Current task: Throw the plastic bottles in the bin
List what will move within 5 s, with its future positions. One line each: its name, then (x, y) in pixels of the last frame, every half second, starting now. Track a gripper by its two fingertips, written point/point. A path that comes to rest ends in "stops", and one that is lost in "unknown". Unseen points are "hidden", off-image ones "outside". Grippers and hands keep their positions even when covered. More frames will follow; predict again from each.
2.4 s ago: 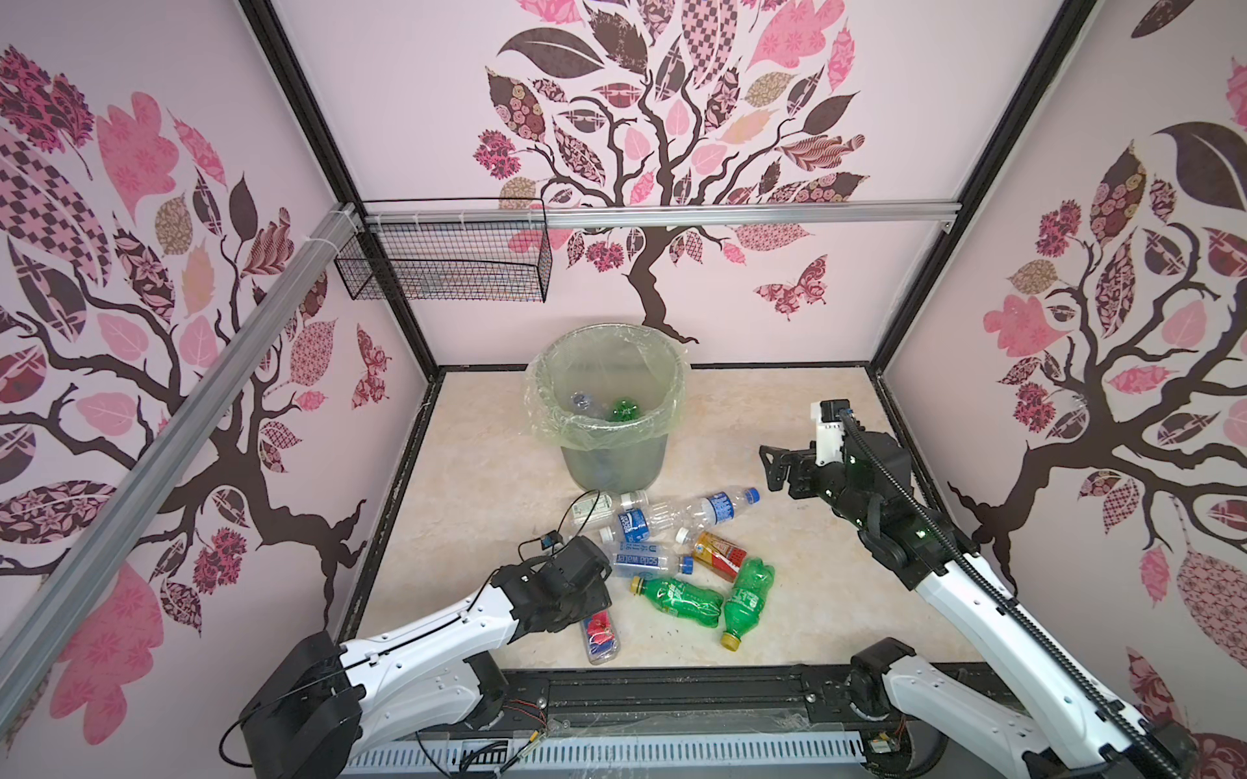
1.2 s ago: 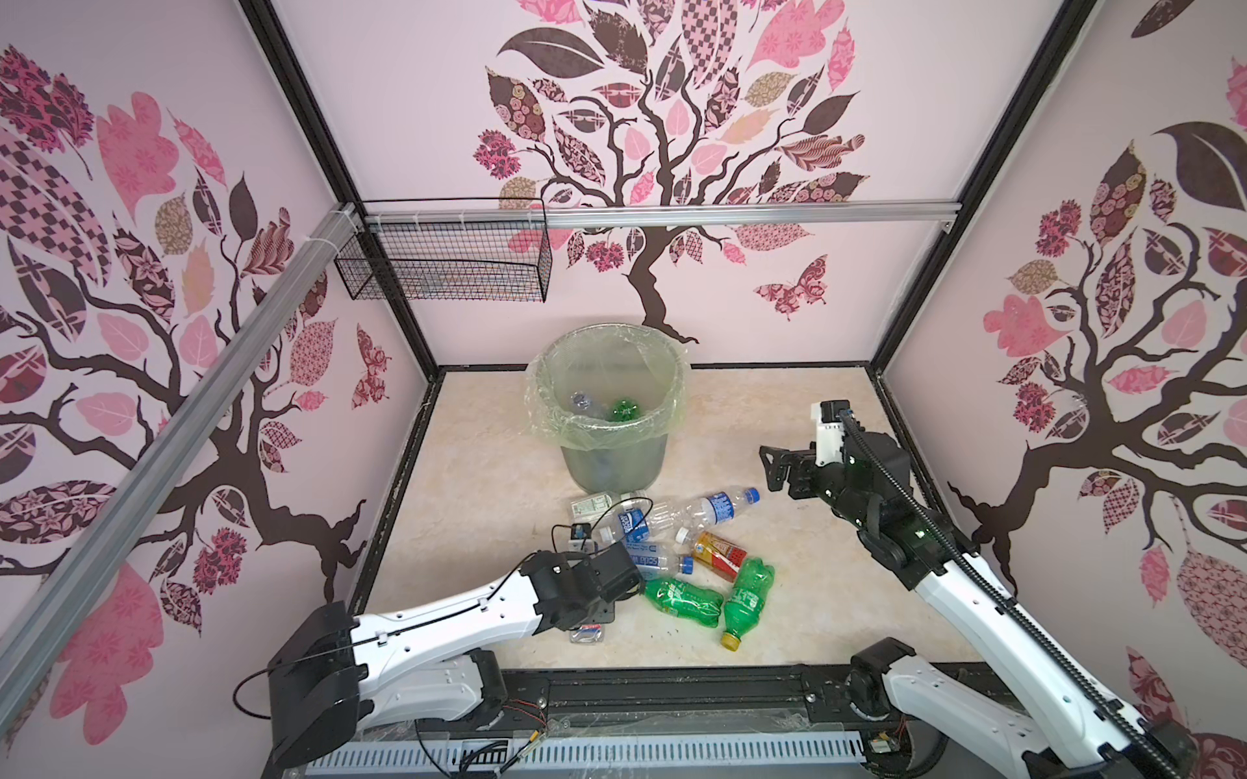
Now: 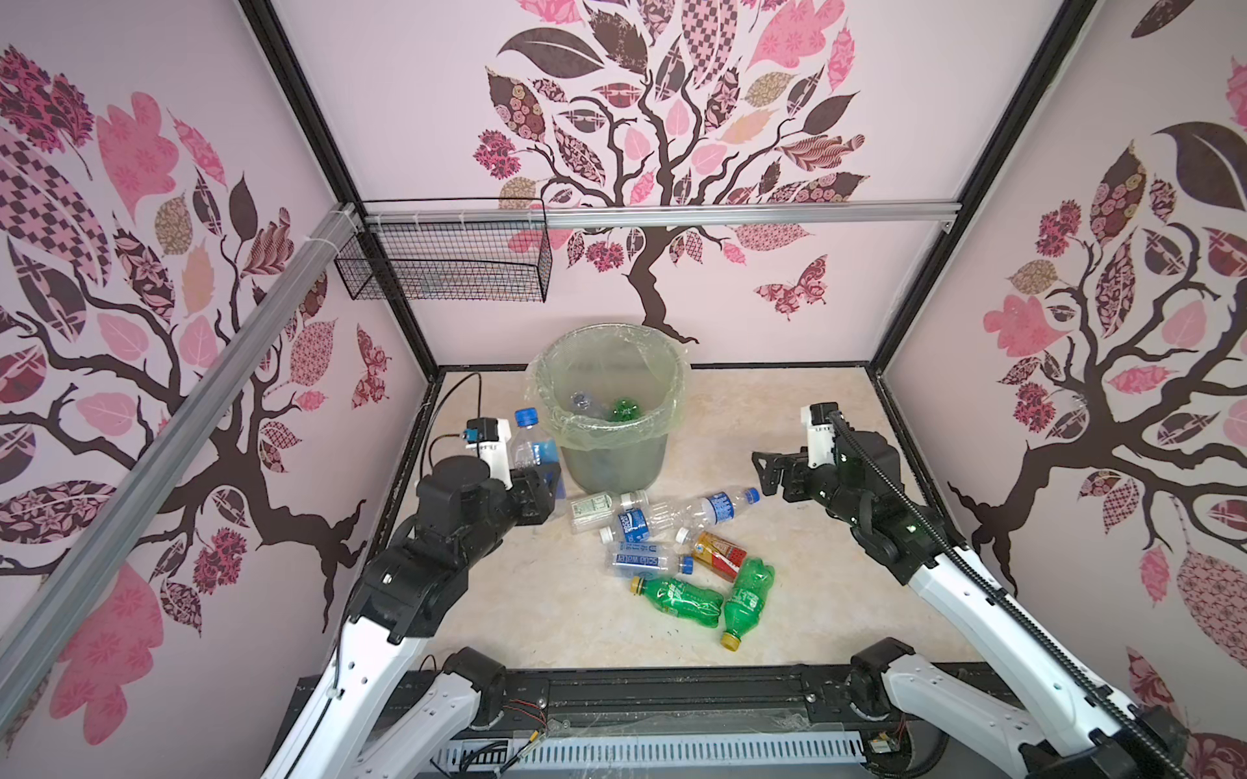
clear bottle with red flower label: (540, 454) (623, 372) (620, 377) (616, 376) (616, 376) (612, 378) (594, 386) stops
blue-label bottle with blue cap: (715, 508) (715, 508) (715, 508) (714, 507) (712, 498) (719, 489) (732, 483) (747, 451) (717, 408) (646, 379) (615, 395)
left gripper: (555, 477)/(542, 489) (625, 364)/(617, 389) (572, 411)/(569, 448) (545, 474)/(544, 515) (533, 484)/(537, 525) (528, 490)/(532, 531) (526, 493)/(530, 536) (524, 497)/(529, 539) (524, 500)/(529, 543) (533, 502)/(535, 544) (550, 502)/(549, 541)
right gripper: (752, 456)/(764, 493) (748, 468)/(761, 504) (736, 481)/(749, 509) (716, 490)/(731, 511) (703, 484)/(720, 502) (706, 479)/(727, 491) (718, 476)/(739, 490) (732, 453)/(753, 477) (705, 409)/(729, 441) (662, 386)/(690, 418) (690, 441)/(716, 470)

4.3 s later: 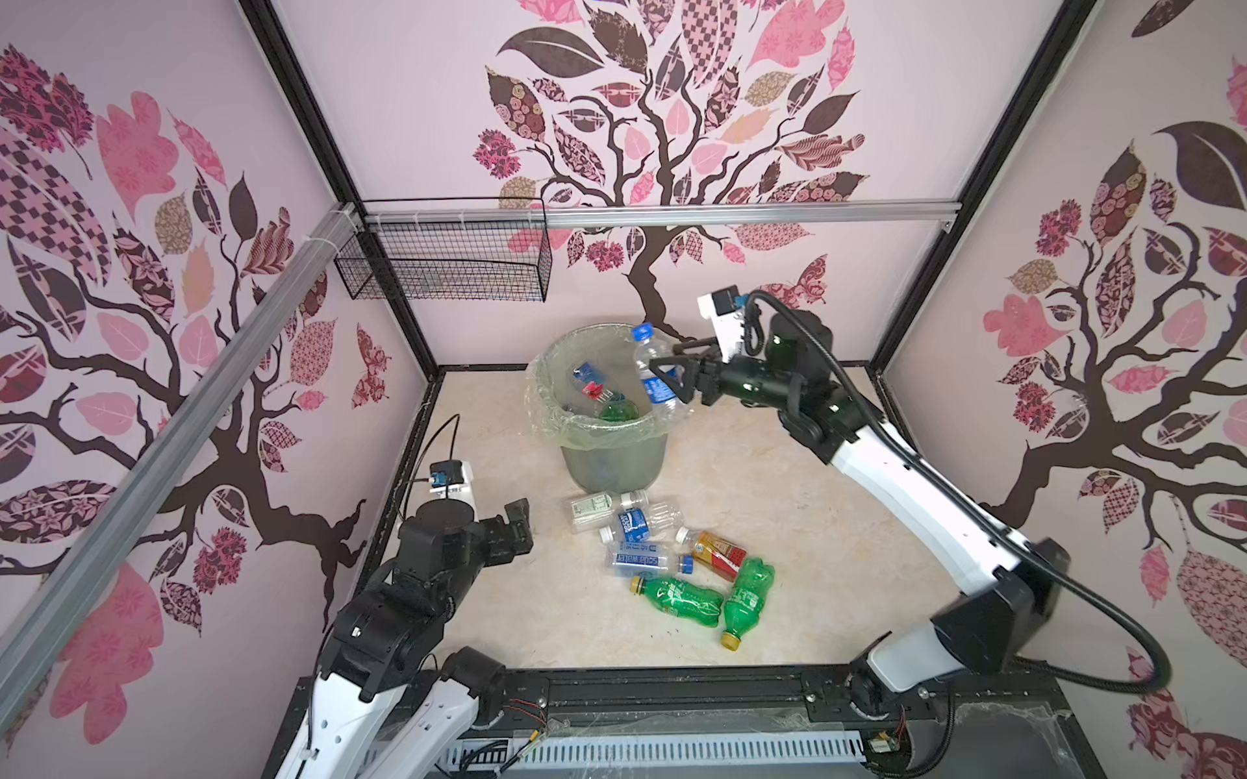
blue-label bottle with blue cap: (659, 372) (627, 388) (596, 405) stops
red and yellow label bottle: (715, 553) (715, 553) (715, 553) (717, 553) (720, 553) (730, 530) (745, 491) (760, 452) (735, 403) (608, 386) (605, 387)
left gripper: (526, 502)/(530, 545) (543, 502)/(544, 543) (561, 502)/(557, 540) (565, 507)/(559, 544) (565, 511)/(558, 549) (561, 511)/(555, 551) (553, 509)/(550, 550) (546, 506)/(546, 549) stops
right gripper: (651, 364)/(680, 397) (679, 419)/(706, 449) (707, 474)/(731, 501) (710, 512)/(730, 538) (708, 532)/(722, 557) (716, 521)/(731, 547) (731, 489)/(751, 518) (746, 458)/(772, 489) (721, 409)/(750, 444) (647, 349)/(674, 380) (697, 434)/(712, 467)

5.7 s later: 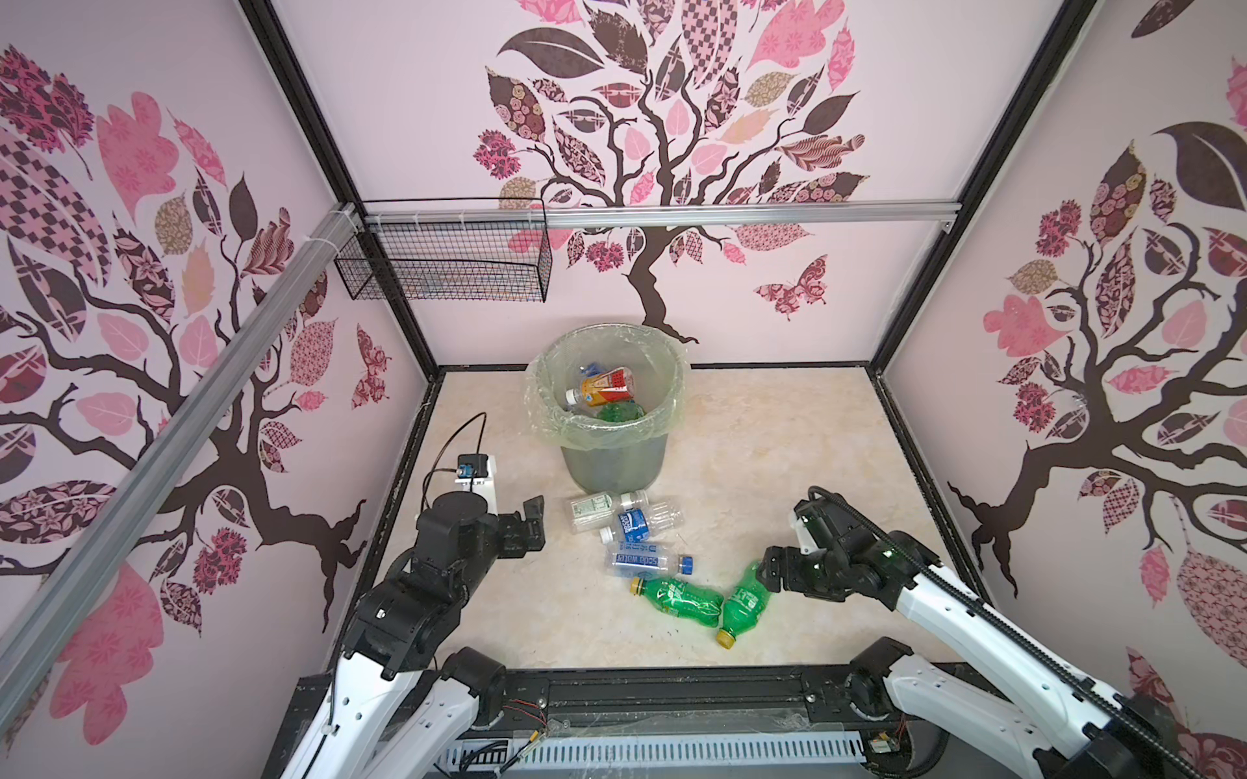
green bottle with yellow cap: (746, 602) (750, 604) (754, 586) (752, 520) (750, 440) (752, 428) (696, 345) (608, 409) stops
left gripper: (542, 499)/(542, 541) (542, 499)/(542, 541) (540, 502)/(540, 545) (542, 506)/(542, 547) (542, 506)/(542, 547) (540, 504)/(540, 547) (540, 504)/(540, 549) (557, 508)/(551, 551) (575, 507)/(569, 545) (587, 503)/(582, 538) (596, 498)/(594, 531)
right gripper: (768, 553)/(766, 588) (746, 571)/(752, 600) (740, 565)/(762, 582) (738, 506)/(758, 528) (735, 432)/(762, 467) (736, 423)/(766, 464) (678, 337)/(709, 374) (629, 362)/(657, 391) (728, 393)/(749, 432) (746, 418)/(764, 456) (743, 442)/(760, 477)

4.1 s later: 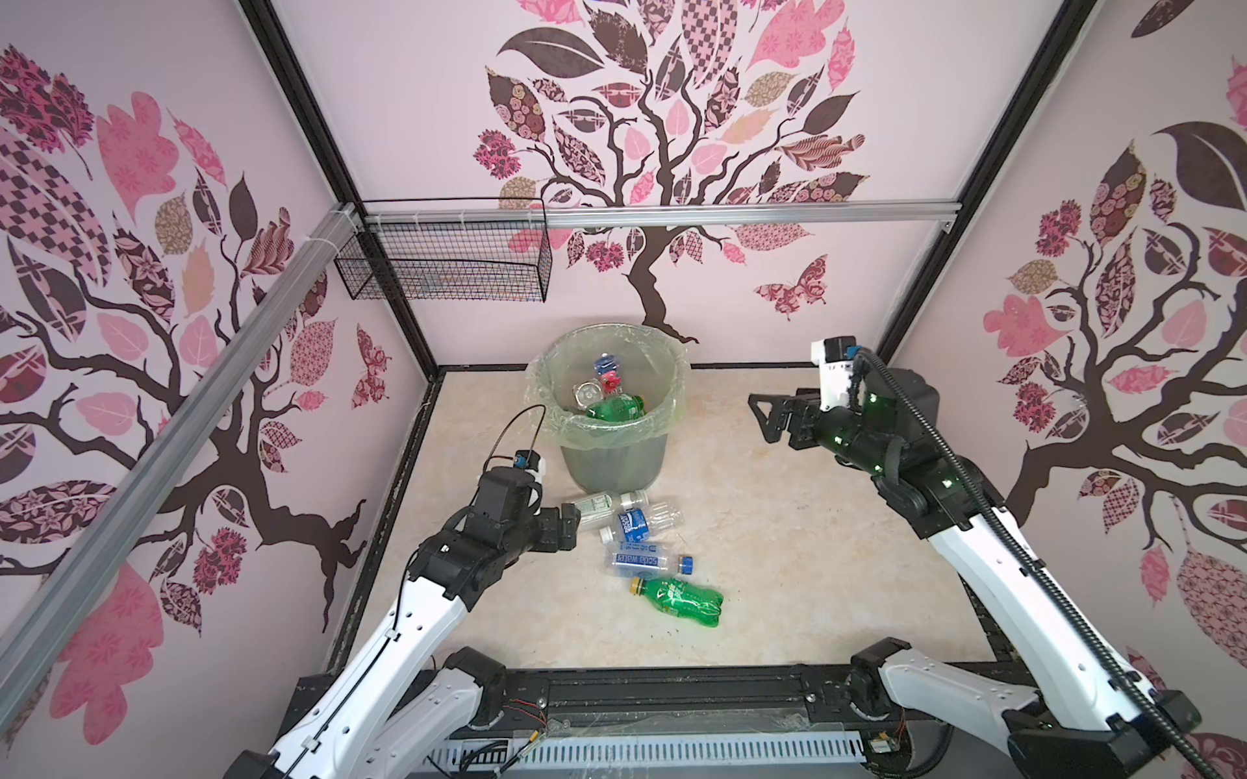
green bottle with yellow cap: (680, 598) (680, 598) (680, 598) (679, 603) (677, 610) (675, 623) stops
clear bottle with pale green label: (604, 508) (604, 508) (604, 508) (618, 506) (632, 504) (638, 501) stops
left gripper: (579, 506)/(573, 543) (588, 502)/(584, 536) (598, 498)/(596, 529) (611, 515)/(604, 547) (623, 532)/(612, 565) (633, 525)/(620, 558) (635, 519)/(622, 551) (627, 513)/(614, 548) (586, 502)/(585, 538) (573, 506)/(573, 543) (569, 510)/(567, 547)
right gripper: (748, 399)/(768, 440) (746, 423)/(763, 460) (743, 447)/(759, 481) (743, 452)/(759, 486) (742, 458)/(759, 492) (733, 489)/(752, 517) (726, 499)/(749, 525) (720, 516)/(745, 538) (670, 592)/(703, 608) (670, 617)/(696, 639) (668, 621)/(694, 641)

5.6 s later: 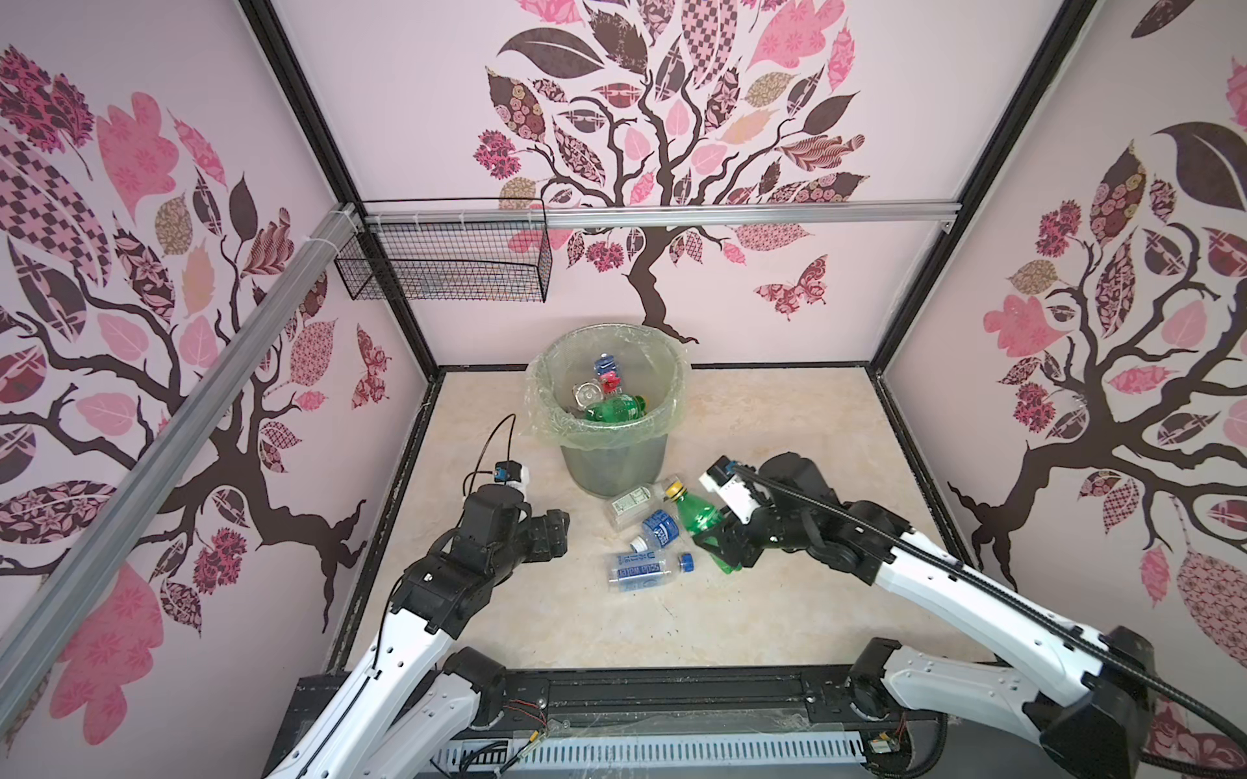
green bottle with yellow cap: (703, 526) (747, 464) (699, 399) (602, 376) stops
clear bottle with blue cap: (649, 569) (649, 569) (649, 569) (649, 569) (649, 569) (649, 569) (649, 569) (649, 569) (649, 569) (646, 541) (603, 494)
left gripper: (567, 514)/(563, 551) (573, 516)/(566, 554) (583, 517)/(567, 559) (587, 523)/(561, 568) (611, 531)/(584, 569) (644, 556)/(618, 587) (649, 565)/(625, 595) (652, 567)/(632, 599) (651, 564)/(629, 601) (643, 546)/(620, 585) (607, 517)/(581, 550)
right gripper: (698, 539)/(733, 557) (728, 476)/(763, 513) (684, 402)/(715, 443) (634, 361)/(655, 397) (714, 406)/(733, 450) (753, 458)/(762, 495) (759, 462)/(767, 501) stops

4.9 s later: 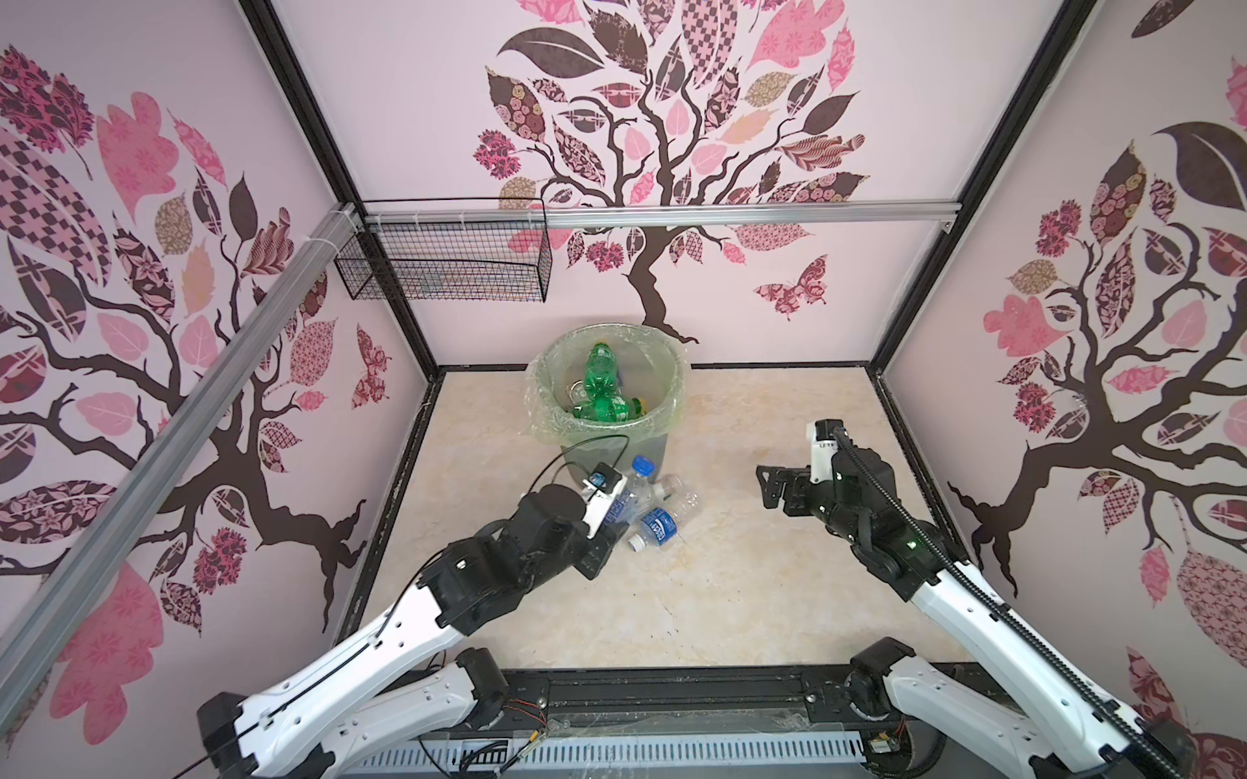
clear bottle with blue cap: (623, 504) (548, 464) (601, 379) (642, 387) stops
blue-label bottle with white cap: (664, 522) (664, 524) (668, 526) (668, 526) (668, 526) (668, 526) (665, 524) (672, 525) (710, 535) (742, 538) (748, 475)
left gripper: (623, 526)/(594, 565) (561, 491)/(544, 510) (612, 410)/(591, 426) (616, 387)/(607, 422) (559, 456)/(555, 502) (540, 471)/(541, 513) (527, 465)/(532, 503) (526, 462)/(530, 499) (526, 462)/(530, 501) (526, 467)/(530, 506) (528, 475)/(529, 516)
right gripper: (756, 469)/(766, 506) (748, 473)/(760, 512) (743, 475)/(756, 512) (735, 482)/(752, 518) (696, 507)/(714, 533) (679, 501)/(687, 528) (666, 496)/(677, 520) (660, 498)/(679, 515) (686, 508)/(711, 523) (714, 508)/(740, 528) (718, 446)/(744, 476)

